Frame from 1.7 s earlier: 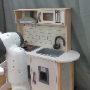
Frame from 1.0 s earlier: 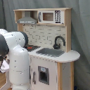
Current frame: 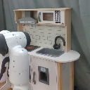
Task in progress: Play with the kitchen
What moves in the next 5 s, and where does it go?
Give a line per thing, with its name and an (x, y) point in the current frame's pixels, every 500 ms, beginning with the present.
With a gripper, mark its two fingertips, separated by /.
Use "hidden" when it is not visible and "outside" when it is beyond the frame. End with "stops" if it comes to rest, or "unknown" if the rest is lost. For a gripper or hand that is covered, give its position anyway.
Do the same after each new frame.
robot gripper: (11, 62)/(19, 66) (13, 61)/(22, 65) (15, 61)/(23, 64) (16, 60)/(25, 63) (18, 59)/(26, 62) (18, 59)/(27, 62) (18, 59)/(27, 62) (18, 60)/(26, 63) (16, 61)/(25, 64) (16, 58)/(24, 61) (18, 60)/(26, 63)

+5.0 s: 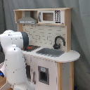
robot gripper: (18, 60)/(26, 63) (18, 59)/(26, 62) (19, 58)/(25, 61) (21, 58)/(25, 60) (22, 58)/(25, 60) (22, 59)/(25, 60) (22, 59)/(24, 60) (22, 59)/(24, 59) stops

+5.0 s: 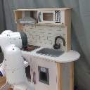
robot gripper: (22, 59)/(25, 59) (19, 59)/(25, 60) (15, 57)/(23, 59) (10, 55)/(18, 57) (5, 54)/(13, 56) (2, 53)/(10, 56) outside outside outside outside outside

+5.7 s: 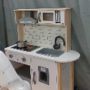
white oven door with window: (1, 76) (1, 76) (1, 76) (1, 76) (1, 76) (1, 76) (1, 76) (1, 76) (3, 76) (5, 77) (8, 77)
robot gripper: outside outside outside outside outside outside outside outside outside (2, 76)/(5, 77) (4, 76)/(7, 77)

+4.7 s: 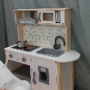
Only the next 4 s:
white oven door with window: (6, 77) (9, 77) (12, 78) (14, 77) (17, 76) (19, 75) (19, 75) stops
robot gripper: (2, 76)/(5, 77) (5, 75)/(8, 77) (9, 75)/(12, 76) (12, 74)/(15, 76) (15, 73)/(18, 75) (19, 71)/(22, 73) (17, 70)/(21, 71) (13, 68)/(16, 70) (9, 66)/(12, 68)

